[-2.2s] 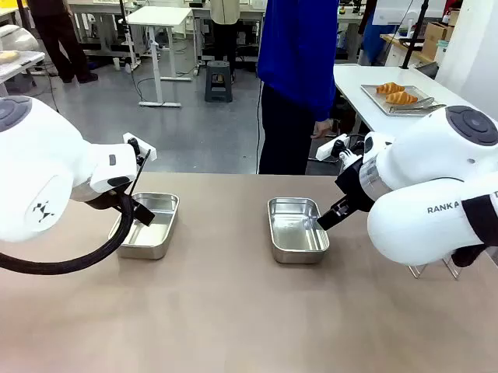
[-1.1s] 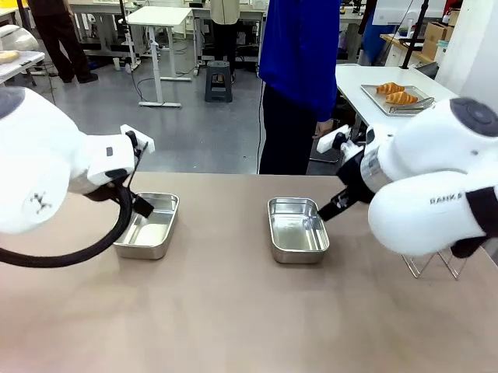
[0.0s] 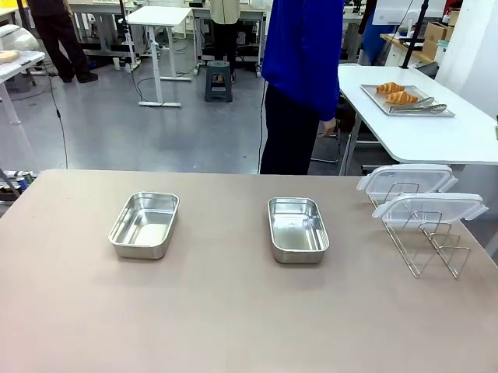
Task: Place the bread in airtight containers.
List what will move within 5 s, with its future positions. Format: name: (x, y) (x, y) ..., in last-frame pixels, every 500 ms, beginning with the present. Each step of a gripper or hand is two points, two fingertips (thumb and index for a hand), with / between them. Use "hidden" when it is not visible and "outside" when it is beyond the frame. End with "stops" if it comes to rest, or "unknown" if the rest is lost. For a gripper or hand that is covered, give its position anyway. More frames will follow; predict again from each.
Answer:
croissant: (402, 98) (402, 98) (402, 98) (400, 95) (391, 86) (364, 72) (323, 73) (279, 78) (225, 94) (208, 101) (208, 102)
croissant: (390, 89) (390, 89) hidden hidden (387, 79) (382, 68) (354, 73) (320, 82) (272, 98) (258, 103) (258, 104)
metal baking tray: (407, 100) (407, 100) (407, 100) (405, 98) (395, 90) (373, 79) (332, 81) (286, 86) (230, 102) (214, 109) (215, 110)
metal tongs: (418, 106) (418, 106) (418, 106) (416, 104) (404, 95) (359, 79) (305, 78) (247, 81) (186, 96) (167, 104) (167, 105)
hand on the left: (335, 128)/(330, 136) (363, 107)/(357, 115) (396, 103)/(393, 112) (416, 104)/(415, 115) (399, 95)/(396, 106) (344, 83)/(339, 90) (287, 78)/(281, 84) (230, 76)/(222, 82) (169, 91)/(160, 97) (150, 99)/(141, 106) (148, 100)/(139, 108)
hand on the right: outside outside outside outside outside (379, 59)/(389, 63) (360, 68)/(369, 73) (337, 80)/(344, 86) (293, 95)/(300, 103) (279, 98)/(287, 107) (278, 98)/(286, 107)
robot's right gripper: outside/(496, 131) outside/(496, 139) outside stops

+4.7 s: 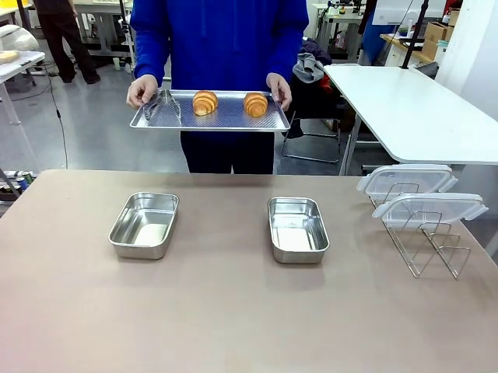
croissant: (205, 103) (210, 102) (214, 102) (218, 102) (221, 103) (221, 103) (223, 103) stops
croissant: (255, 104) (260, 103) (264, 104) (268, 105) (271, 106) (271, 106) (273, 106) stops
metal baking tray: (210, 110) (218, 110) (221, 110) (223, 110) (226, 110) (226, 110) (228, 111) stops
metal tongs: (163, 106) (170, 105) (173, 105) (176, 105) (178, 105) (179, 105) (181, 105) stops
hand on the left: (146, 100)/(136, 107) (149, 100)/(141, 108) (154, 100)/(145, 107) (159, 99)/(150, 106) (163, 99)/(153, 106) (163, 99)/(154, 106) (166, 99)/(156, 106) stops
hand on the right: (275, 99)/(284, 107) (279, 97)/(288, 106) (284, 99)/(292, 108) (289, 102)/(297, 110) (293, 103)/(300, 111) (293, 104)/(301, 111) (294, 105)/(302, 112) stops
robot's left gripper: outside outside (10, 125)/(12, 111) (72, 113)/(45, 110) (72, 124)/(39, 126) (84, 136)/(52, 137) (116, 172)/(84, 172) (129, 190)/(96, 191) (134, 209)/(101, 210) (131, 223)/(108, 223) (128, 226)/(113, 226)
robot's right gripper: outside outside (462, 130)/(454, 135) (398, 144)/(370, 142) (393, 160)/(362, 158) (381, 166)/(349, 166) (354, 190)/(320, 192) (349, 204)/(315, 205) (339, 220)/(305, 220) (326, 234)/(307, 234) (326, 231)/(308, 231)

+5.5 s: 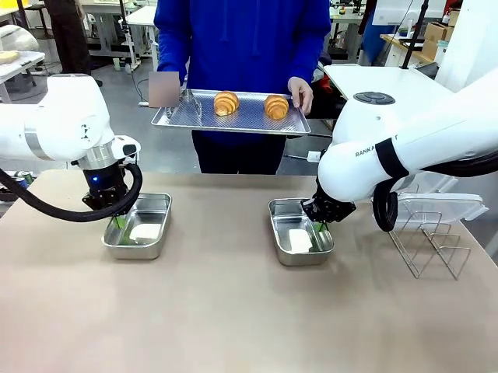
stainless steel container: (138, 226) (141, 213) (144, 200) (149, 186) (152, 181) stops
stainless steel container: (300, 232) (307, 218) (313, 203) (319, 190) stops
croissant: (226, 103) (226, 103) (226, 103) (226, 103) (224, 103) (222, 101) (221, 100) (220, 101) (216, 110) (207, 114) (173, 152)
metal baking tray: (231, 111) (231, 111) (231, 111) (231, 110) (231, 110) (228, 109) (229, 108) (230, 109) (229, 120) (232, 123) (235, 125)
metal tongs: (184, 105) (184, 105) (184, 104) (184, 104) (182, 104) (180, 103) (180, 102) (179, 103) (209, 80) (203, 93) (174, 123)
hand on the left: (168, 99)/(159, 106) (168, 98)/(158, 105) (167, 98)/(158, 105) (167, 98)/(158, 105) (166, 99)/(157, 105) (164, 97)/(155, 104) (169, 88)/(153, 100) (187, 99)/(164, 99) (215, 72)/(197, 82) (209, 83)/(191, 89) (186, 110)/(162, 113)
hand on the right: (296, 105)/(305, 113) (296, 105)/(305, 112) (296, 104)/(305, 112) (296, 104)/(305, 112) (295, 104)/(304, 112) (293, 103)/(300, 109) (291, 104)/(298, 109) (290, 102)/(298, 106) (288, 107)/(295, 111) (290, 108)/(297, 112) (293, 107)/(300, 110)
robot's left gripper: (124, 229)/(122, 228) (124, 228)/(123, 228) (124, 215)/(123, 215) (133, 189)/(132, 189) stops
robot's right gripper: (318, 232)/(316, 232) (319, 232)/(317, 232) (325, 218)/(323, 218) (341, 190)/(339, 190) stops

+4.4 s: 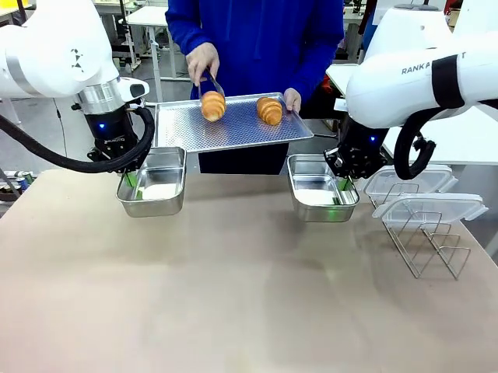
stainless steel container: (152, 182) (152, 182) (152, 182) (152, 182) (152, 182) (152, 182) (145, 186) (139, 200) (138, 221) (141, 227) (142, 228)
croissant: (213, 106) (180, 145) (167, 157) (158, 173) (152, 185) (152, 185) (144, 189) (138, 203) (137, 224) (142, 230) (145, 230)
croissant: (269, 110) (273, 110) (274, 110) (273, 108) (268, 103) (261, 98) (259, 95) (259, 95) (263, 98) (268, 99) (269, 100)
metal baking tray: (231, 123) (234, 124) (237, 125) (236, 122) (231, 116) (223, 107) (221, 106) (219, 105) (222, 106) (226, 107) (227, 108)
metal tongs: (209, 87) (180, 117) (170, 125) (181, 114) (187, 108) (184, 103) (180, 103) (178, 102) (180, 102) (183, 102) (184, 103)
hand on the left: (213, 78)/(197, 85) (190, 105)/(168, 108) (185, 112)/(157, 113) (190, 104)/(165, 107) (189, 93)/(164, 101) (156, 93)/(146, 99) (153, 94)/(143, 101) (151, 95)/(142, 102) (155, 96)/(147, 101) (159, 96)/(151, 101) (164, 90)/(150, 100)
hand on the right: (289, 108)/(296, 112) (292, 107)/(299, 110) (294, 106)/(301, 109) (293, 105)/(300, 108) (288, 101)/(295, 105) (281, 98)/(287, 101) (279, 94)/(286, 97) (281, 93)/(287, 97) (288, 97)/(293, 102) (294, 98)/(298, 103) (293, 98)/(298, 104)
robot's left gripper: (136, 186)/(134, 186) (136, 186)/(134, 186) (136, 186)/(134, 186) (136, 186)/(134, 186) (136, 186)/(134, 186) (136, 186)/(134, 186) (134, 187)/(133, 187) (120, 204)/(118, 204) (123, 227)/(122, 227) (131, 228)/(120, 228) (133, 219)/(111, 219)

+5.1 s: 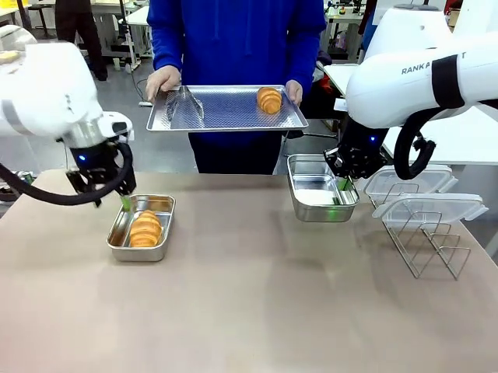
stainless steel container: (322, 188) (322, 188) (322, 188) (322, 188) (322, 188) (322, 188) (322, 188) (322, 188) (322, 188) (322, 189) (320, 201)
croissant: (269, 100) (271, 99) (261, 99) (254, 99) (261, 111) (284, 141) (308, 170) (312, 186) (311, 190) (311, 191) (310, 203)
metal baking tray: (227, 108) (229, 107) (218, 109) (210, 112) (212, 113) (221, 111) (231, 110) (232, 111) (226, 108) (216, 103) (200, 99)
metal tongs: (184, 103) (187, 103) (225, 87) (244, 83) (252, 97) (273, 121) (295, 145) (288, 128) (233, 110) (178, 99) (161, 95)
hand on the left: (165, 89)/(150, 100) (193, 96)/(168, 99) (224, 77)/(206, 85) (236, 71)/(224, 82) (244, 82)/(232, 94) (263, 101)/(253, 114) (283, 119)/(274, 134) (274, 102)/(266, 118) (231, 93)/(214, 103) (162, 85)/(142, 98) (136, 88)/(125, 94)
hand on the right: (293, 99)/(298, 104) (294, 98)/(299, 102) (285, 97)/(291, 101) (278, 96)/(284, 100) (277, 96)/(284, 100) (284, 96)/(290, 100) (291, 96)/(297, 100) (292, 97)/(297, 101) (289, 97)/(295, 101) (283, 96)/(289, 100) (269, 93)/(275, 98)
robot's left gripper: (129, 212)/(104, 211) (67, 186)/(50, 169) outside outside/(6, 170) outside stops
robot's right gripper: (343, 190)/(341, 190) (343, 190)/(341, 190) (343, 190)/(341, 190) (343, 190)/(341, 190) (343, 190)/(341, 190) (343, 190)/(341, 190) (343, 190)/(341, 190) (343, 190)/(341, 190) (343, 190)/(341, 190) (343, 190)/(341, 190) (341, 204)/(339, 203)

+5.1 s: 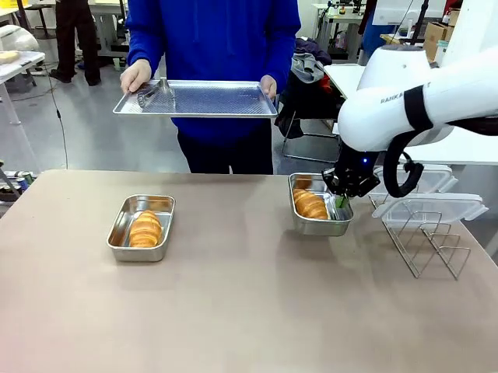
stainless steel container: (320, 204) (313, 218) stops
croissant: (310, 206) (303, 220) stops
metal baking tray: (197, 99) (203, 97) (189, 96) (217, 89) (284, 74) (338, 61) (368, 58) (387, 67) (393, 85) (401, 96) (405, 101)
metal tongs: (157, 95) (163, 94) (150, 93) (180, 82) (261, 71) (335, 62) (373, 60) (395, 70) (405, 91) (411, 101) (415, 106)
hand on the left: (133, 89)/(124, 92) (135, 90)/(126, 94) (120, 89)/(111, 92) (146, 82)/(139, 89) (225, 81)/(219, 87) (311, 75)/(305, 80) (361, 70)/(355, 76) (389, 79)/(383, 86) (401, 99)/(395, 106) (407, 108)/(402, 114) (406, 110)/(401, 117)
hand on the right: (266, 92)/(272, 98) (269, 86)/(275, 91) (254, 86)/(259, 91) (277, 77)/(283, 82) (310, 56)/(319, 59) (334, 42)/(345, 44) (338, 41)/(348, 43) (347, 49)/(355, 52) (365, 63)/(371, 68) outside outside
robot's right gripper: (340, 207)/(338, 207) (332, 221)/(331, 221) (346, 218)/(313, 214) (349, 205)/(317, 203) (358, 156)/(324, 162) (391, 137)/(371, 149) (408, 141)/(392, 151) (407, 139)/(391, 151) (408, 140)/(392, 151) (417, 148)/(404, 168) (447, 164)/(457, 196)

